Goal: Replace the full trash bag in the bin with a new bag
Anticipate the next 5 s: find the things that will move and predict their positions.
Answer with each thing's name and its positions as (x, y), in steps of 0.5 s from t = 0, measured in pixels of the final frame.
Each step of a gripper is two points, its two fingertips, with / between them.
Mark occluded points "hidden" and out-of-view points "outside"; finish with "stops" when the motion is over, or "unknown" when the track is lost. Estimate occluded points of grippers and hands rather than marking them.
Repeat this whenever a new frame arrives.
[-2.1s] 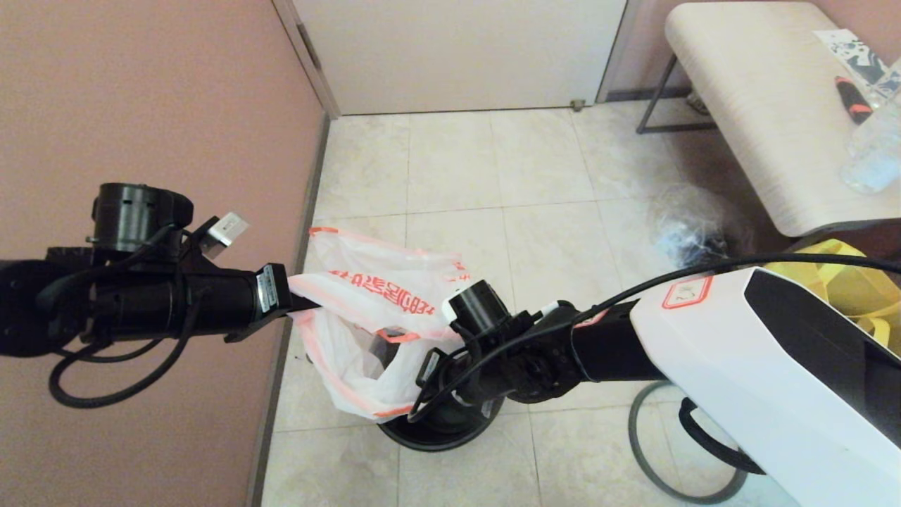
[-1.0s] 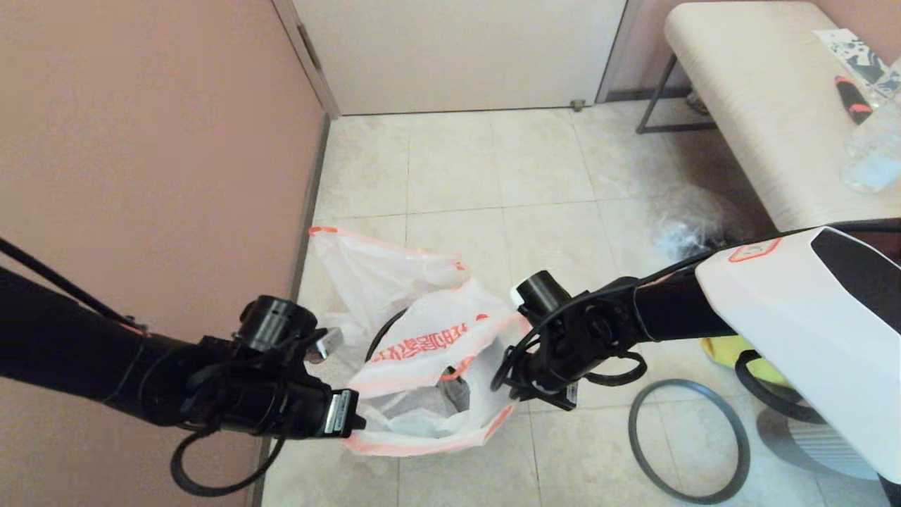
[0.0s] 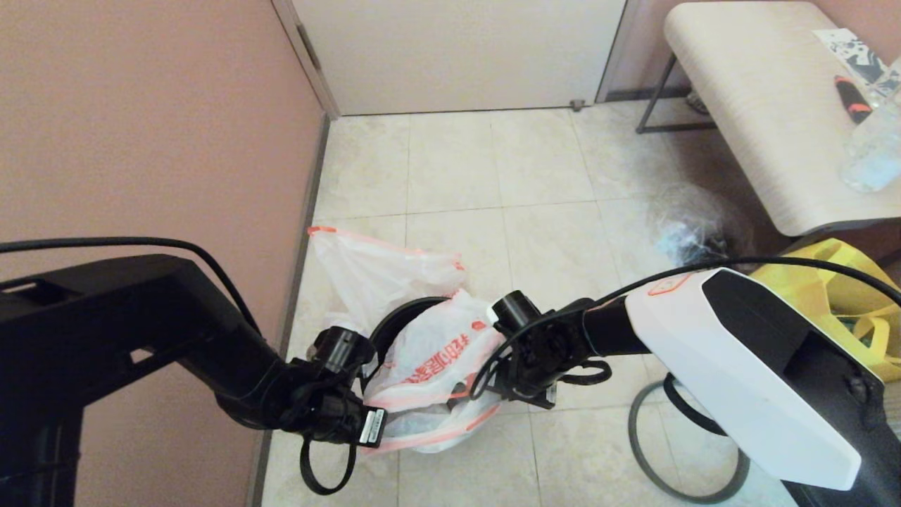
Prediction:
white plastic bag with red print: (436, 376) (441, 381) (442, 373) (442, 362) (440, 362) (441, 360) (448, 358) (451, 356) (453, 354) (454, 352) (461, 365)
black round trash bin: (435, 373) (436, 371) (437, 363) (439, 355) (440, 354) (441, 354) (443, 352) (444, 352) (445, 352) (445, 352) (452, 359)
robot's left gripper: (368, 431)/(369, 431) (376, 439)/(377, 439) (372, 432)/(373, 432) (378, 404)/(385, 404) (356, 421)/(394, 425) (351, 448)/(406, 450) (379, 440)/(438, 423) (386, 426)/(441, 403) (386, 415)/(439, 392) (391, 405)/(429, 387) (407, 400)/(413, 397)
robot's right gripper: (505, 393)/(506, 394) (522, 410)/(523, 410) (520, 407)/(521, 407) (513, 374)/(522, 376) (502, 390)/(541, 397) (496, 393)/(548, 401) (506, 368)/(562, 383) (503, 364)/(561, 381) (502, 357)/(561, 375) (501, 355)/(560, 373) (500, 345)/(559, 364)

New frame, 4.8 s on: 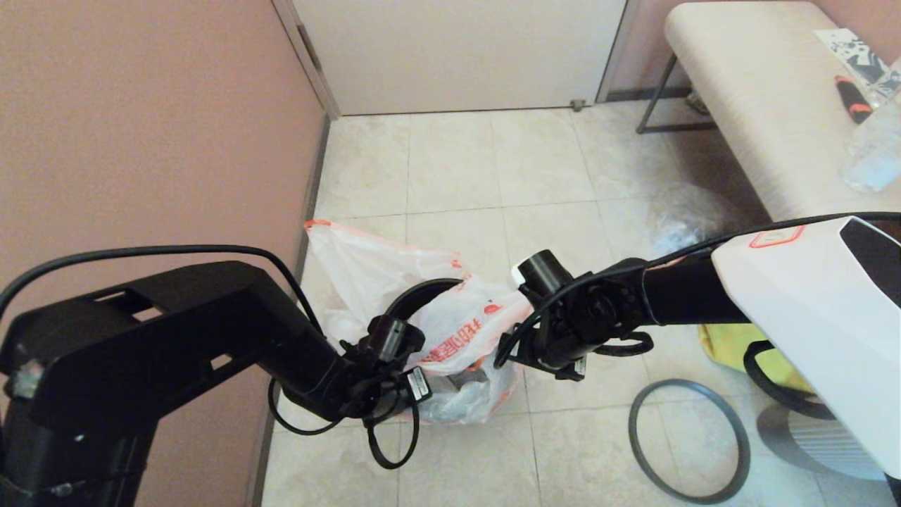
white plastic bag with red print: (456, 352) (468, 384) (445, 366) (428, 347) (424, 341) (434, 346) (444, 351) (448, 359) (453, 359) stops
black round trash bin: (446, 352) (459, 371) (448, 357) (438, 343) (434, 337) (439, 342) (444, 347) (451, 356) (454, 357) stops
robot's left gripper: (399, 403)/(421, 393) (398, 394)/(404, 392) (382, 378)/(387, 375) (373, 365)/(378, 362) (371, 362)/(376, 359) (374, 363)/(379, 360) (381, 371)/(386, 368) (392, 379)/(397, 377) (403, 388)/(409, 386) stops
robot's right gripper: (499, 352)/(558, 370) (490, 347)/(551, 365) (458, 360)/(522, 374) (464, 379)/(509, 383) (482, 366)/(483, 366) (502, 330)/(503, 331) (507, 316)/(508, 316) (511, 307)/(512, 307) (510, 300)/(511, 301) (513, 288)/(514, 288) (517, 291)/(518, 292)

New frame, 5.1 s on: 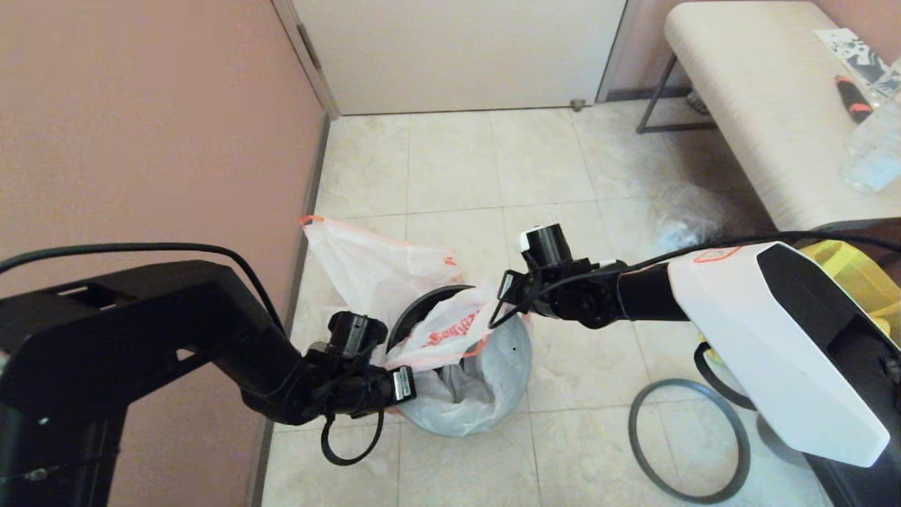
white plastic bag with red print: (458, 361) (459, 366) (463, 368) (463, 362) (462, 363) (458, 364) (456, 366) (458, 366) (458, 368) (464, 371) (470, 375)
black round trash bin: (458, 359) (458, 364) (462, 366) (459, 359) (459, 359) (459, 359) (459, 359) (459, 359) (459, 362) (465, 368) (470, 375)
robot's right gripper: (516, 288)/(517, 288) (510, 285)/(511, 286) (534, 308)/(535, 308) (543, 309)/(544, 309) (524, 320)/(525, 320) (507, 333)/(508, 333) (500, 353)/(501, 353) (497, 348)/(498, 348) (492, 338)/(493, 339) (496, 285)/(497, 285) (501, 285)/(502, 285)

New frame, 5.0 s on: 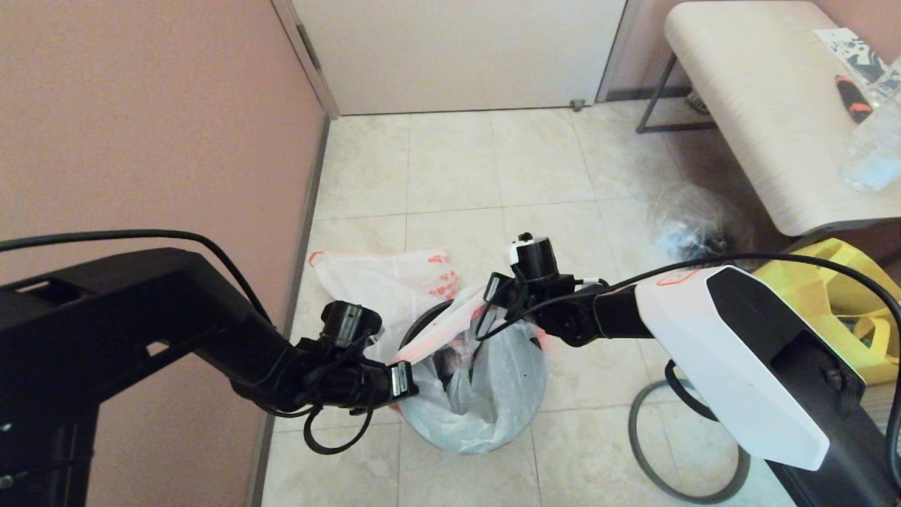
white plastic bag with red print: (470, 375) (476, 388) (480, 400) (487, 412) (490, 416) (493, 415) (485, 395) (480, 384) (479, 380) stops
black round trash bin: (470, 375) (478, 391) (484, 404) (489, 413) (492, 417) (493, 417) (486, 402) (481, 392) (480, 388) stops
robot's left gripper: (410, 394)/(417, 392) (418, 411)/(424, 410) (420, 420)/(427, 420) (421, 433)/(428, 434) (425, 431)/(432, 433) (423, 405)/(430, 405) (418, 393)/(424, 393) (416, 387)/(422, 386) (411, 381)/(420, 380) (389, 382)/(424, 378) (401, 350)/(430, 352)
robot's right gripper: (501, 285)/(502, 285) (496, 279)/(497, 279) (474, 296)/(475, 296) (470, 292)/(471, 292) (481, 299)/(482, 299) (499, 311)/(501, 311) (505, 306)/(507, 306) (497, 333)/(499, 333) (488, 369)/(489, 369) (534, 343)/(535, 343) (559, 330)/(560, 330)

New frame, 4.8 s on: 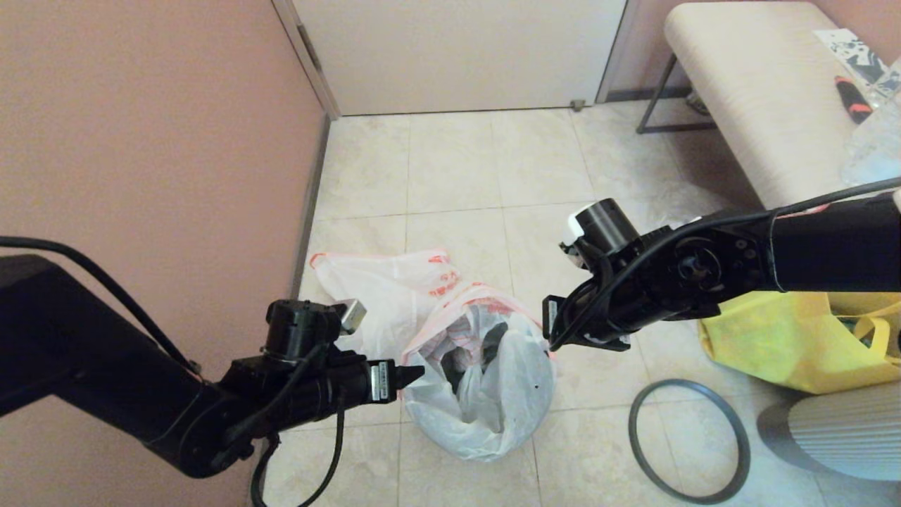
robot's left gripper: (380, 371)/(421, 370) (444, 335)/(445, 335) (461, 315)/(462, 315) (440, 297)/(441, 297) (438, 317)/(439, 317) (425, 335)/(426, 335) (436, 332)/(437, 332) (399, 321)/(400, 320) (384, 254)/(386, 254) (379, 231)/(380, 231) (375, 225)/(377, 225)
robot's right gripper: (553, 336)/(554, 336) (574, 310)/(575, 311) (578, 300)/(579, 301) (574, 306)/(575, 306) (573, 306)/(574, 306) (575, 307)/(576, 307) (584, 313)/(586, 313) (538, 339)/(540, 340) (486, 365)/(487, 365) (481, 385)/(482, 385) (490, 388)/(491, 387)

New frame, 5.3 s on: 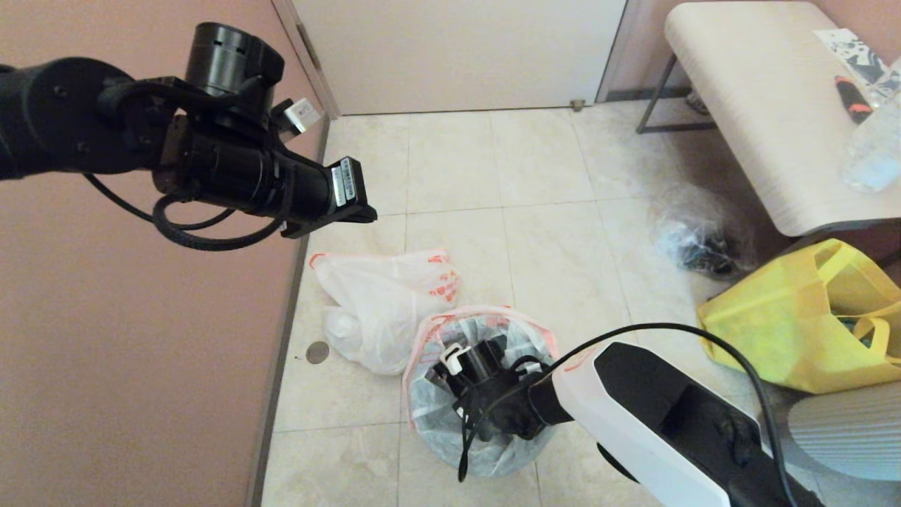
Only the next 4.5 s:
gray bin rim ring: (688, 441) (688, 441) (688, 441) (688, 441) (688, 441) (688, 441) (674, 420) (674, 398) (660, 346) (610, 317)
robot's left gripper: (373, 217)/(374, 217) (371, 210)/(371, 210) (398, 241)/(399, 241) (421, 275)/(422, 275) (435, 292)/(435, 292) (439, 295)/(439, 294) (438, 289)/(439, 289) (415, 253)/(416, 252) (389, 210)/(390, 209) (384, 200)/(385, 199)
robot's right gripper: (475, 386)/(475, 386) (523, 384)/(524, 384) (692, 347)/(693, 347) (717, 376)/(717, 376) (725, 407)/(737, 405) (717, 410)/(743, 406) (729, 409)/(730, 409) (742, 386)/(743, 386) (747, 333)/(748, 333) (709, 289)/(710, 289)

